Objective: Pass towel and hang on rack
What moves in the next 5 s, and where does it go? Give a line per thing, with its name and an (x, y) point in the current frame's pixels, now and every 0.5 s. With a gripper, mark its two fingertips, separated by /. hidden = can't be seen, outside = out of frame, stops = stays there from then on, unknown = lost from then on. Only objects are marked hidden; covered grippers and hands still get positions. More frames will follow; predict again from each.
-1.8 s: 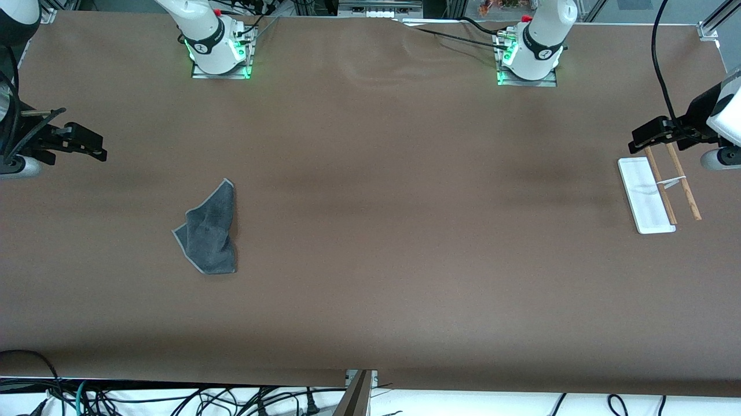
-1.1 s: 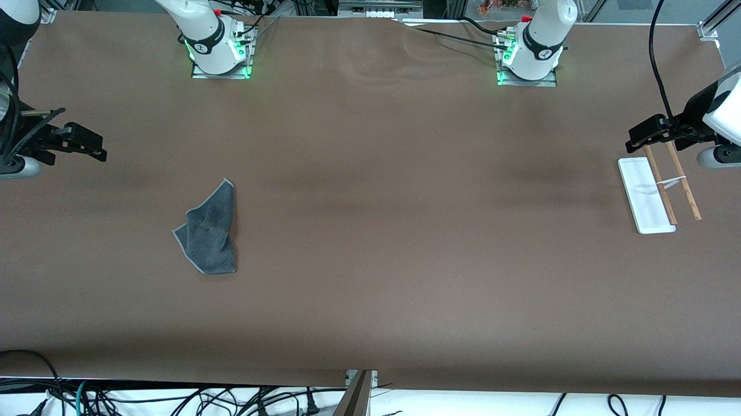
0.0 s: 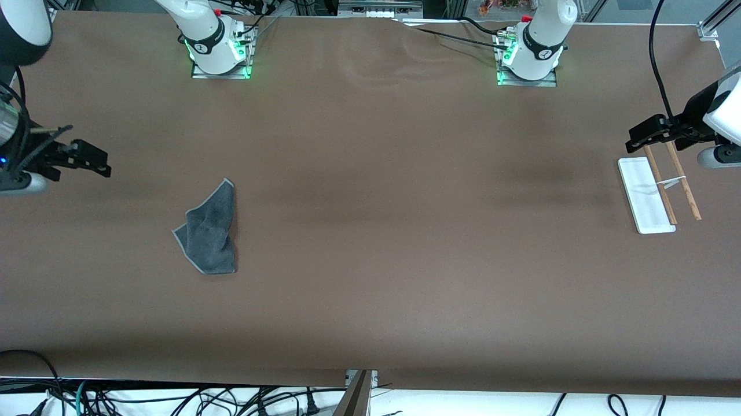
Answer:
gray towel: (210, 231) (210, 231) (210, 231) (210, 231) (210, 231) (210, 231) (217, 249) (291, 243) (354, 221) (399, 207) (403, 203)
robot's left gripper: (629, 148)/(674, 145) (629, 148)/(674, 145) (629, 148)/(675, 145) (629, 148)/(675, 145) (629, 148)/(675, 145) (629, 148)/(675, 145) (629, 148)/(675, 145) (628, 149)/(673, 146) (610, 165)/(652, 163) (579, 171)/(615, 172) (522, 175)/(553, 183)
robot's right gripper: (59, 175)/(106, 172) (116, 222)/(156, 217) (160, 254)/(195, 248) (192, 261)/(224, 255) (206, 259)/(234, 253) (219, 259)/(224, 258) (207, 261)/(208, 261) (289, 238)/(291, 239) (358, 211)/(359, 211) (404, 195)/(405, 196) (413, 190)/(414, 190)

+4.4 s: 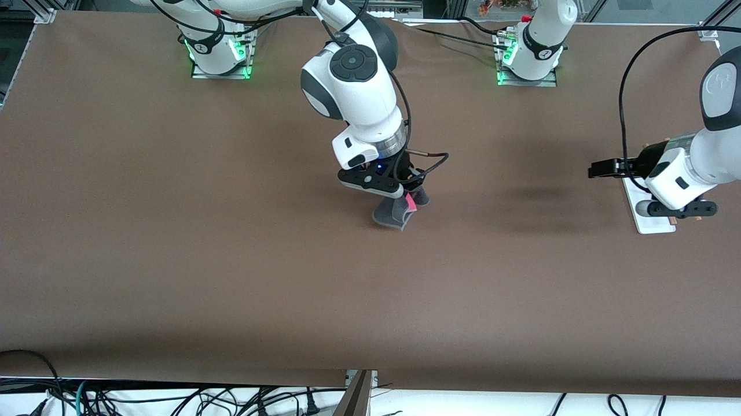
gray towel: (398, 208) (403, 203) (403, 202) (402, 201) (400, 202) (398, 203) (397, 203) (403, 206) (420, 212) (438, 218) (498, 221)
robot's left gripper: (590, 173)/(628, 173) (536, 176)/(567, 183) (467, 175)/(496, 188) (423, 172)/(449, 191) (419, 181)/(443, 202) (416, 184)/(439, 206) (417, 190)/(437, 210) (424, 200)/(426, 203) (432, 207)/(433, 207) (444, 210)/(445, 210) (508, 208)/(509, 209)
robot's right gripper: (402, 196)/(403, 196) (413, 190)/(414, 190) (413, 190)/(414, 190) (413, 191)/(414, 191) (411, 192)/(412, 192) (410, 193)/(412, 193) (410, 194)/(411, 194) (409, 194)/(411, 194) (409, 194)/(410, 195) (378, 205)/(405, 210) (292, 227)/(331, 229)

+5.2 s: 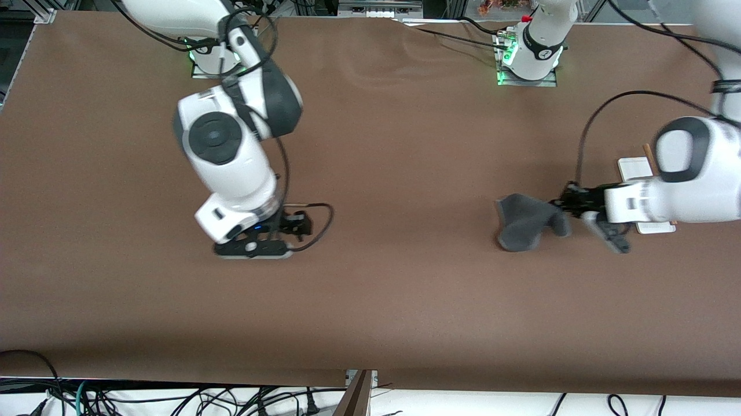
gray towel: (529, 221) (591, 198) (653, 176) (667, 170) stops
robot's left gripper: (552, 204)/(553, 204) (648, 171)/(649, 171) (700, 152)/(700, 152) (721, 153)/(721, 153) (709, 160)/(722, 170) (740, 154)/outside outside (724, 181)/outside (653, 173)/(695, 185) (627, 155)/(670, 160) (619, 149)/(661, 152)
robot's right gripper: (257, 238)/(298, 238) (143, 248)/(189, 244) (64, 213)/(112, 212) (38, 176)/(87, 177) (43, 173)/(93, 170) (45, 175)/(94, 171) (47, 176)/(96, 172) stops

